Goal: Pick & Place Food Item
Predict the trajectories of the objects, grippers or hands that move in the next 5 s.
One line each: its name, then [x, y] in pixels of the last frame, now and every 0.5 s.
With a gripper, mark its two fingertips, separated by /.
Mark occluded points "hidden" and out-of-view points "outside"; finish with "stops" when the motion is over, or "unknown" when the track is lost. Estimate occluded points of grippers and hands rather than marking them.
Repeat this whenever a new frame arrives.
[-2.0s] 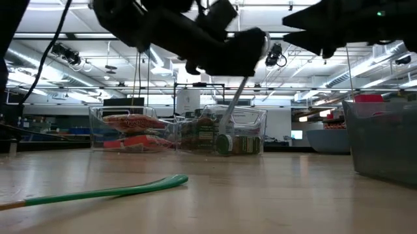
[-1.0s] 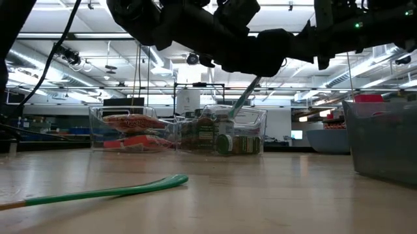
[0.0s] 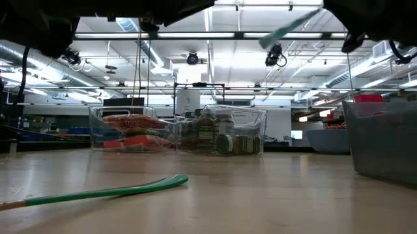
robot's left gripper: outside outside outside outside outside [200, 38]/[205, 25] [32, 71]/outside outside outside outside outside
robot's right gripper: outside outside [410, 28]/[407, 29] [401, 58]/[394, 61] [395, 29]/[362, 51] outside outside outside/[342, 6] stops

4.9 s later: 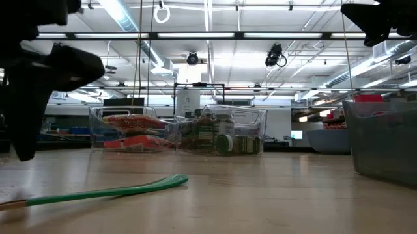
wooden spoon: hidden hidden hidden hidden [114, 110] [227, 69] [278, 44] [299, 44] [304, 52] [308, 56] [313, 57]
robot's left gripper: [19, 160]/outside outside outside outside [172, 81]/[171, 81] [269, 48]/[269, 48] outside [313, 5]/[313, 5] [317, 10]/[318, 10] [315, 12]/[318, 9] outside
robot's right gripper: outside/[342, 7] outside/[341, 7] outside/[341, 8] outside/[340, 13] outside/[343, 6] [337, 24]/[321, 36] [343, 12]/[321, 27] [329, 9]/[311, 26] [312, 13]/[304, 21] [311, 13]/[311, 14] [312, 9]/[312, 9]

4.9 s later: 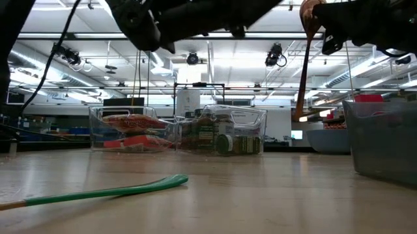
wooden spoon: [308, 56] [335, 63] [352, 67] hidden hidden hidden hidden hidden hidden hidden hidden
gray plastic bin: [393, 142] [393, 142] [397, 141] [404, 140] [407, 139] stops
robot's left gripper: outside outside outside outside [236, 6]/outside [234, 46]/[231, 38] [234, 45]/[230, 36] [234, 44]/[230, 36] [195, 68]/[189, 60] [100, 69]/[39, 43] [74, 158]/outside
robot's right gripper: [312, 11]/[311, 11] [334, 1]/[333, 2] outside outside outside outside outside outside outside outside outside

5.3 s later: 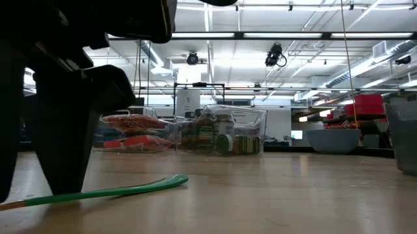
gold spoon with green handle: [79, 195] [85, 169] [93, 161] [93, 161] [113, 164] [126, 165] [180, 159] [213, 158] [218, 162] [215, 147] [221, 132]
robot's left gripper: [72, 201]/outside [114, 156]/[102, 169] [118, 142]/[114, 152] [109, 165]/[106, 180] [135, 180]/[136, 186] [149, 178]/[149, 178] [210, 89]/[210, 89] [212, 58]/[212, 58] [181, 148]/[182, 150] [175, 175]/[172, 181] [186, 171]/[186, 172]
robot's right gripper: outside outside outside outside outside outside outside outside/[297, 6] [309, 43]/[290, 58] stops

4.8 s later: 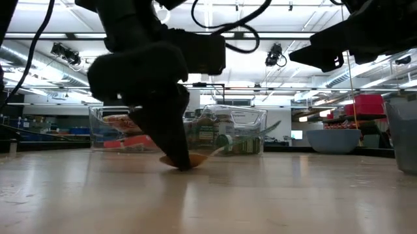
gold spoon with green handle: [218, 148] [226, 107] [250, 4] hidden hidden hidden hidden hidden [407, 47] [400, 76] [391, 113]
robot's left gripper: [179, 178]/[179, 182] [196, 133]/[196, 133] [240, 24]/[240, 24] outside outside outside [269, 68]/[275, 66] [262, 76]/[268, 74] [260, 79]/[264, 77] stops
robot's right gripper: [310, 41]/[290, 58] [317, 32]/[292, 50] outside/[294, 11] outside outside outside outside outside outside outside outside

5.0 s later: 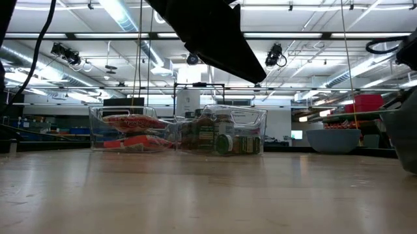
gold spoon with green handle: [391, 113] [397, 86] hidden hidden hidden hidden [413, 40] [398, 76] [389, 88] stops
gray plastic bin: [410, 135] [413, 127] [413, 136] stops
robot's left gripper: [259, 79]/[264, 77] [258, 79]/[263, 78] [255, 81]/[259, 82] [282, 45]/[291, 39] [279, 49]/[287, 44] [276, 53]/[284, 49] [276, 54]/[283, 51] [272, 58]/[278, 56] [273, 59]/[284, 58] [307, 90]/[322, 86] [321, 116]/[339, 111]

